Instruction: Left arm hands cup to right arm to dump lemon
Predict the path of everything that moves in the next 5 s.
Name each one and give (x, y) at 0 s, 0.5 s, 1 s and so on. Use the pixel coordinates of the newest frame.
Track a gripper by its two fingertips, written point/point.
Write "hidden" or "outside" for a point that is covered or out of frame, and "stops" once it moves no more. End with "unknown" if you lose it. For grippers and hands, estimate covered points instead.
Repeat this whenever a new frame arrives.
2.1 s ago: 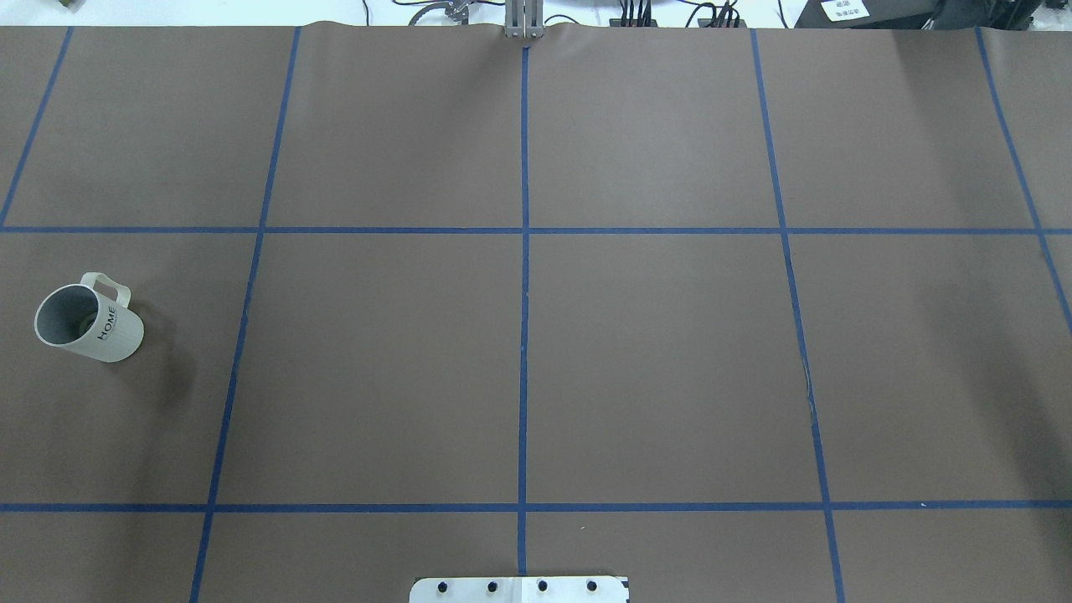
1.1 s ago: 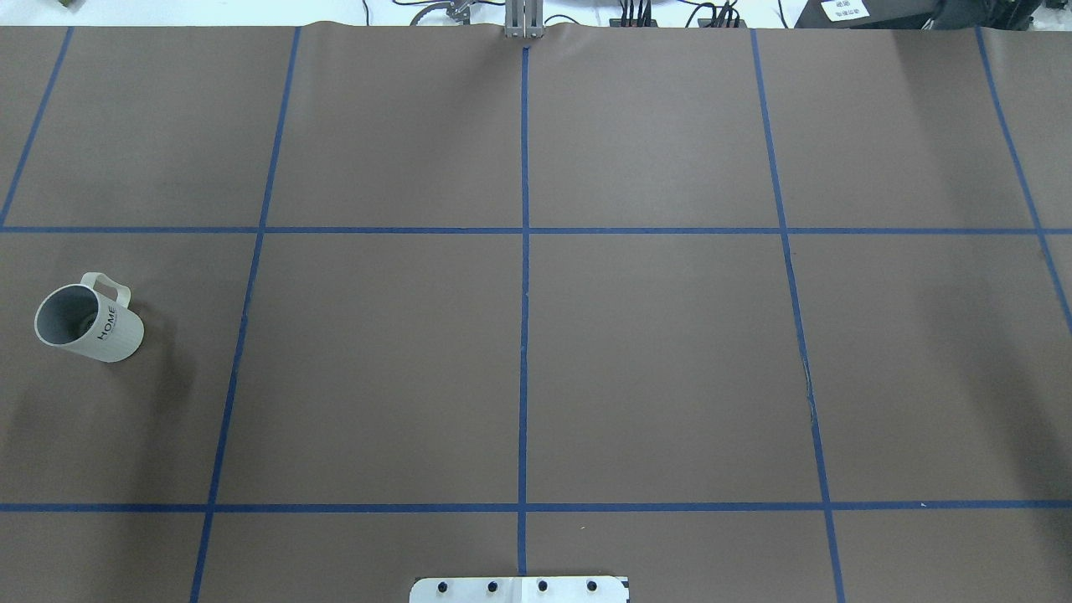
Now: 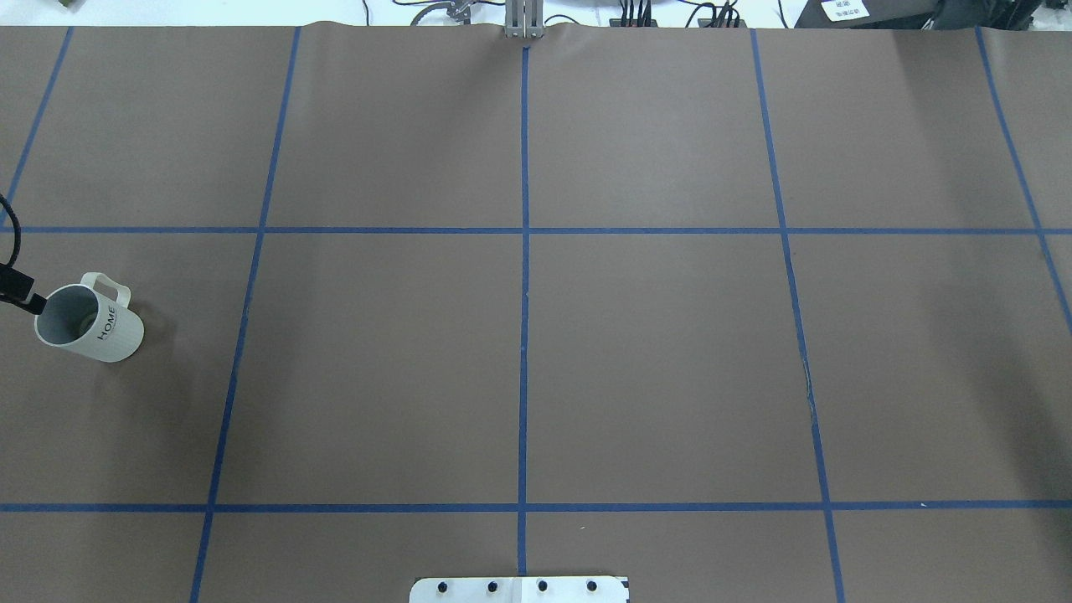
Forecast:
white mug: (90, 320) (90, 320) (101, 313) (119, 301) (203, 229) (326, 190) (411, 180) (480, 175) (508, 174) (529, 178) (546, 192)
yellow-green lemon: (87, 325) (87, 325) hidden hidden hidden hidden hidden (481, 183) (508, 181) (529, 184) (546, 199)
robot's left gripper: outside/(38, 308) (3, 323)/(63, 326) (45, 324)/(74, 326) (82, 305)/(85, 305) (167, 231)/(170, 231) (295, 201)/(298, 200) (392, 195)/(395, 193) (451, 189)/(453, 188) (482, 189)/(485, 187) (508, 187)/(510, 186) (530, 193)/(532, 191)
robot's right gripper: outside outside outside outside outside (1013, 246)/(1066, 226) (901, 233)/(948, 218) (786, 242)/(836, 221) (657, 286)/(710, 261) (573, 306)/(634, 281) (544, 304)/(610, 280)

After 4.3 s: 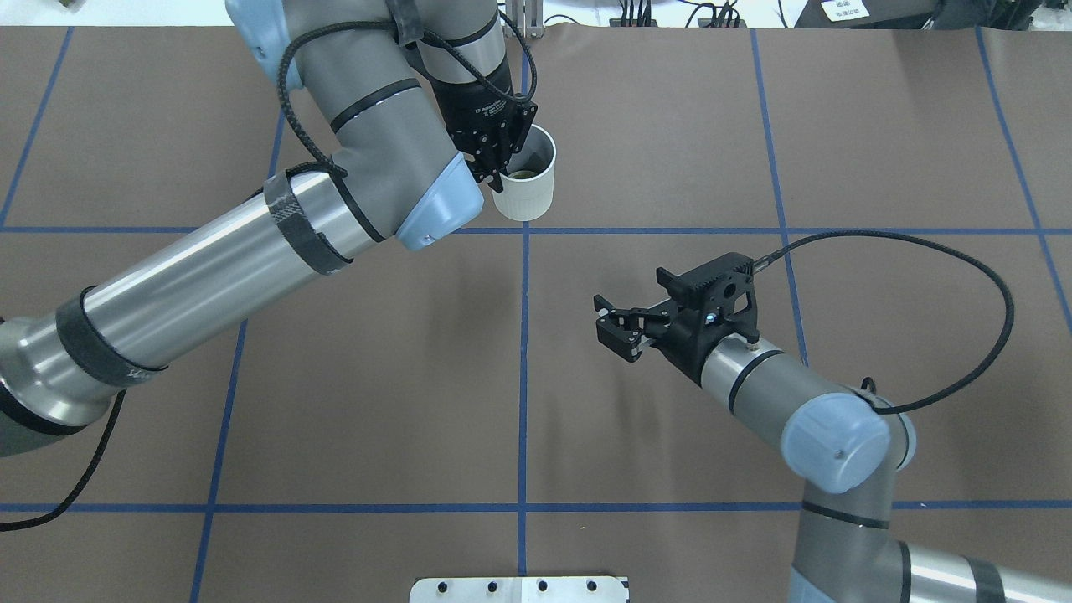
white mug: (523, 173) (540, 187) (557, 202) (569, 215) (577, 230) (588, 252) (595, 265) stops
yellow-green lemon: (523, 179) (540, 194) (557, 209) (568, 221) (576, 237) (588, 261) (594, 272) (599, 282) stops
robot's left gripper: (499, 187)/(501, 185) (524, 192)/(526, 191) (536, 209)/(539, 207) (542, 231)/(544, 229) (552, 246)/(554, 244) (562, 268)/(565, 266) (568, 281)/(571, 279) (574, 294)/(576, 292) (575, 296)/(577, 294) (575, 297)/(577, 295) (563, 304)/(599, 274)
robot's right gripper: (600, 300)/(657, 275) (545, 308)/(610, 283) (549, 295)/(616, 273) (555, 284)/(623, 264) (557, 282)/(626, 264) (559, 283)/(627, 266) (561, 287)/(628, 271) stops

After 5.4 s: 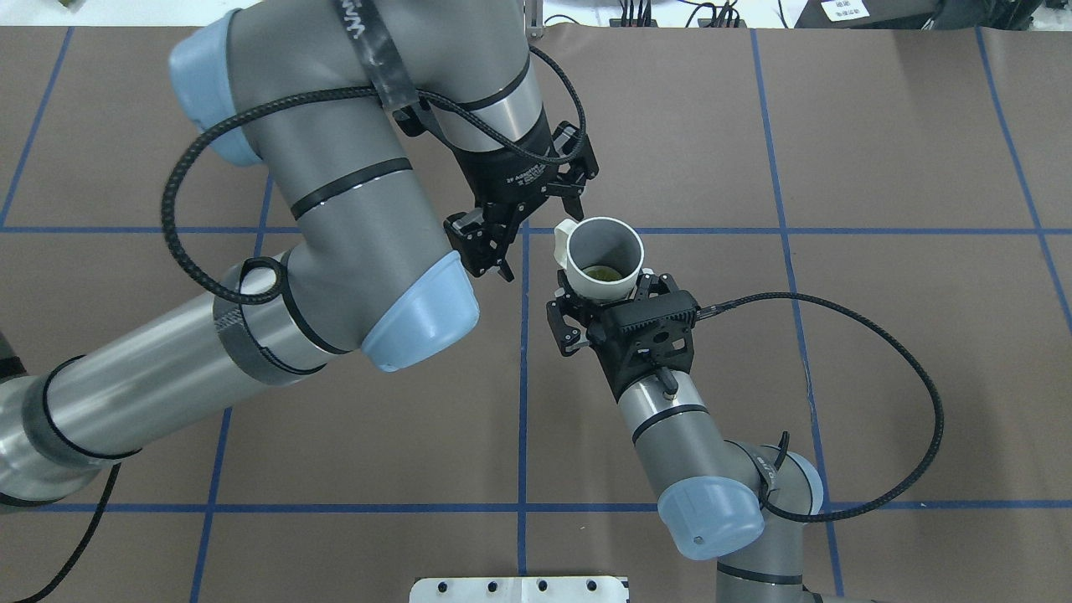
white mug: (601, 261) (685, 203) (778, 181) (872, 163) (978, 169) (1049, 208) hidden hidden hidden hidden hidden
robot's left gripper: (513, 273)/(576, 219) (475, 253)/(537, 199) (469, 255)/(530, 201) (467, 258)/(528, 205) (467, 262)/(528, 209) (468, 264)/(528, 211) (469, 265)/(530, 213) (472, 266)/(533, 213) stops
robot's right gripper: (567, 275)/(628, 260) (636, 218)/(698, 209) (749, 170)/(809, 167) (829, 160)/(889, 161) (921, 178)/(977, 183) (1049, 203)/outside outside outside outside outside outside

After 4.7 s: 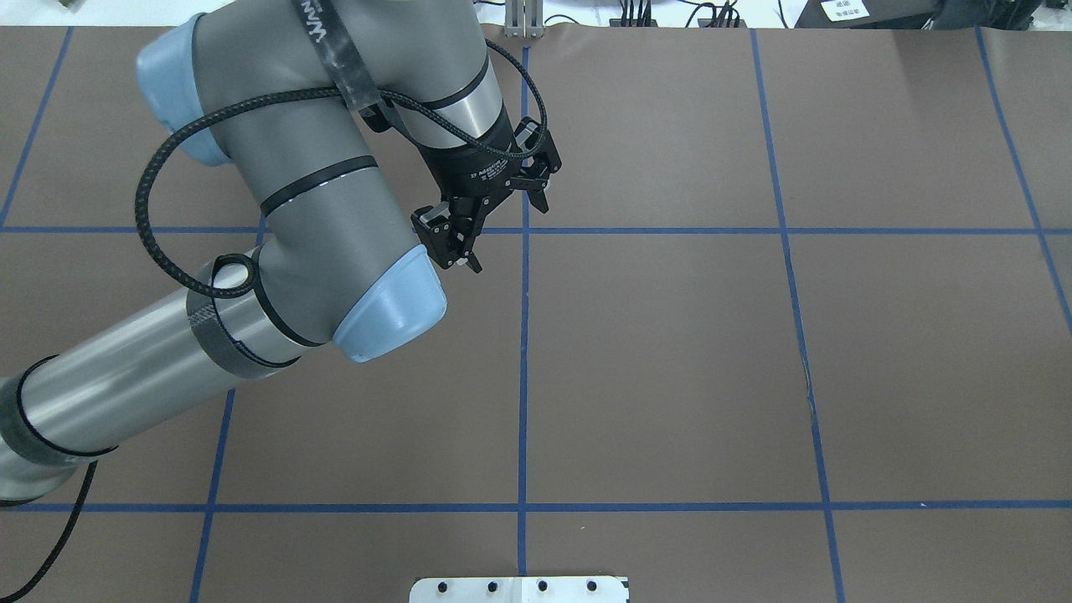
robot's left gripper: (477, 263)/(538, 210) (478, 262)/(538, 208) (476, 257)/(538, 202) (470, 245)/(532, 191) (474, 238)/(537, 182) stops

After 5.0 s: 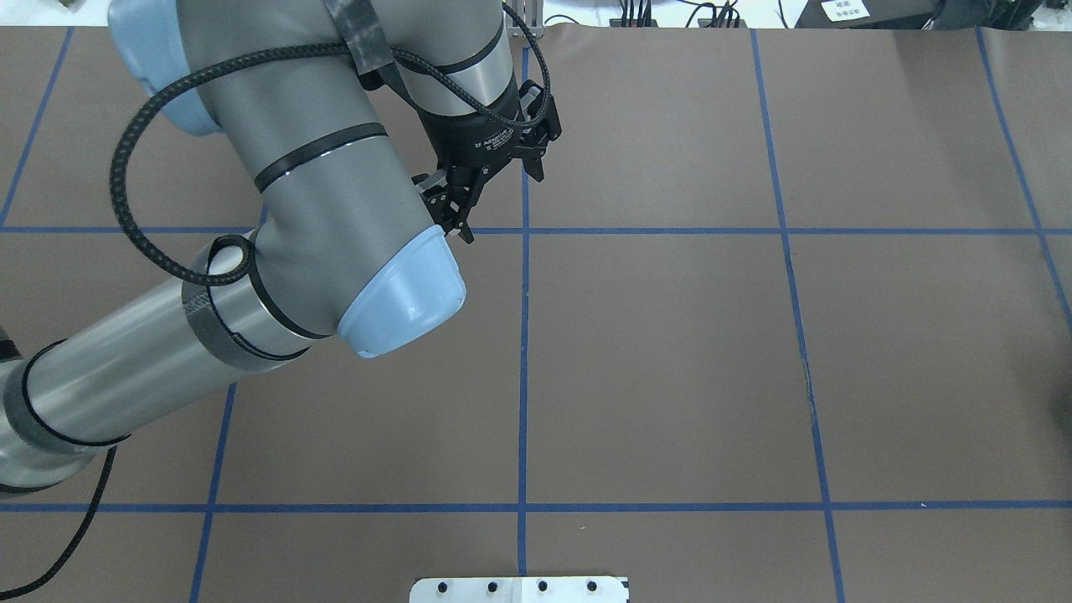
white mug: hidden hidden (863, 79) (753, 97) (670, 131) (620, 169) (584, 198) (571, 198) (568, 193) stops
robot's left gripper: (468, 233)/(532, 177) (460, 222)/(526, 170) (452, 207)/(519, 159) (453, 198)/(519, 154) (469, 183)/(535, 139) (486, 163)/(550, 123) (496, 161)/(559, 123) (514, 201)/(578, 165) (519, 206)/(573, 176) (521, 208)/(564, 184) (522, 210)/(554, 192)
robot's right gripper: outside (1045, 110)/(1053, 141) (864, 81)/(898, 100) (702, 99)/(748, 111) (625, 153)/(676, 159) (588, 187)/(642, 187) (556, 214)/(611, 210) (542, 207)/(600, 203) (537, 201)/(596, 197) stops

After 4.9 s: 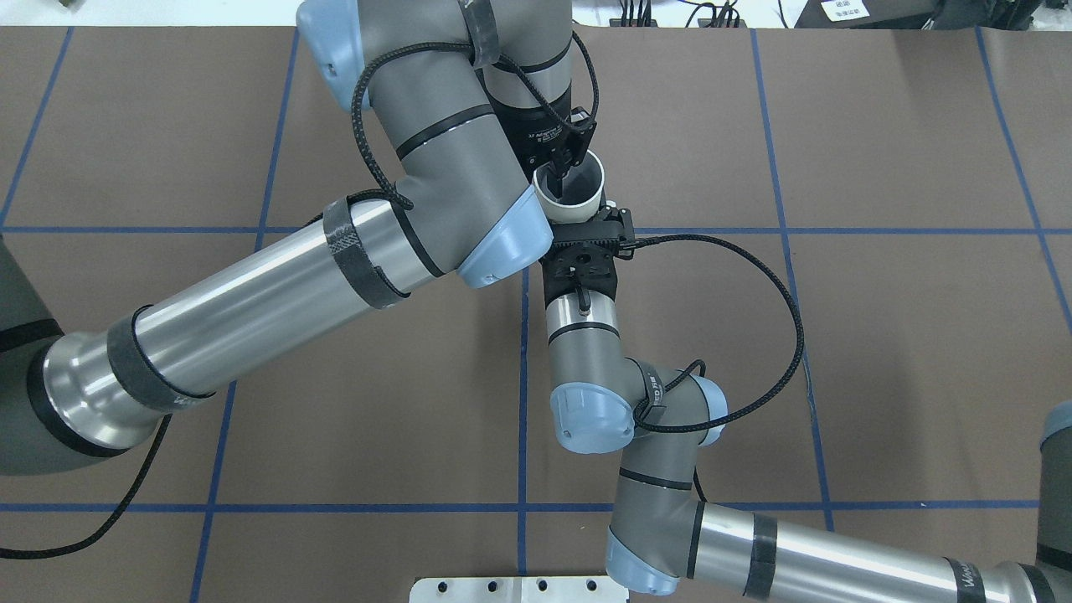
white mug: (569, 188) (568, 185) (568, 184) (569, 182) (571, 177) (573, 173) (561, 119) (489, 99) (328, 147) (195, 207) (97, 268)
robot's left gripper: (521, 210)/(555, 191) (525, 210)/(553, 194) (532, 209)/(549, 199) (538, 205)/(541, 203) (540, 201)/(544, 199) (541, 187)/(544, 185) (529, 135)/(533, 133) (453, 114)/(457, 112) (296, 155)/(299, 154) (157, 210)/(161, 210) (54, 265)/(58, 265)
robot's right gripper: (539, 194)/(598, 191) (536, 191)/(595, 188) (536, 191)/(595, 187) (535, 193)/(602, 189) (533, 193)/(601, 189) (532, 202)/(599, 197) (539, 210)/(606, 204) (553, 204)/(618, 191) (603, 193)/(665, 177) (685, 166)/(743, 150) (784, 149)/(842, 131)

